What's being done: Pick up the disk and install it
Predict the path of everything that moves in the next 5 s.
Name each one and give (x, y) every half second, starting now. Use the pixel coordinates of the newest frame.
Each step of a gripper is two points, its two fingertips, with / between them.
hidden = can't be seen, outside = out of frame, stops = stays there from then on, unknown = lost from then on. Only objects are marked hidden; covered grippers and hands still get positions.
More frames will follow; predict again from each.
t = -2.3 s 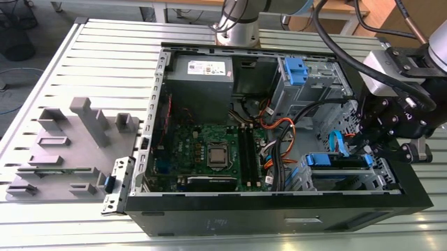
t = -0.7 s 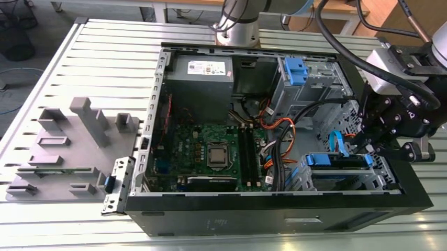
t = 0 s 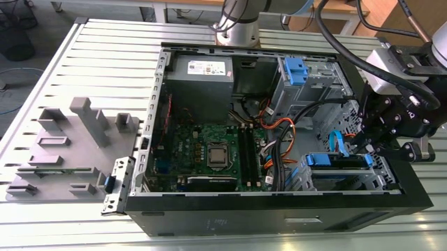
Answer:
gripper: (359, 142)/(363, 149) (360, 141)/(364, 149) (361, 140)/(364, 148) (359, 138)/(363, 145) (359, 138)/(363, 145) (358, 135)/(364, 147) (359, 134)/(366, 148) (362, 135)/(369, 149) (366, 135)/(373, 149) stops

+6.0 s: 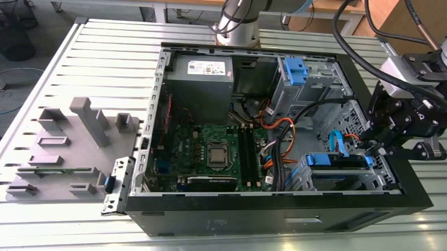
gripper: (368, 138)/(374, 152) (369, 142)/(372, 148) (370, 143)/(372, 146) (370, 143)/(371, 147) (370, 143)/(372, 146) (371, 142)/(373, 145) (371, 142)/(373, 145) (371, 142)/(373, 145) (369, 142)/(370, 145) (365, 142)/(367, 145) (364, 143)/(365, 146)

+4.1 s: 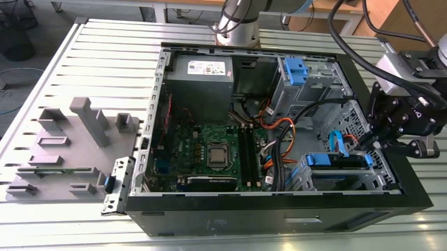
gripper: (368, 142)/(369, 145) (365, 142)/(366, 145) (364, 143)/(365, 146) (364, 145)/(365, 148) (365, 148)/(367, 151) (365, 150)/(366, 154) stops

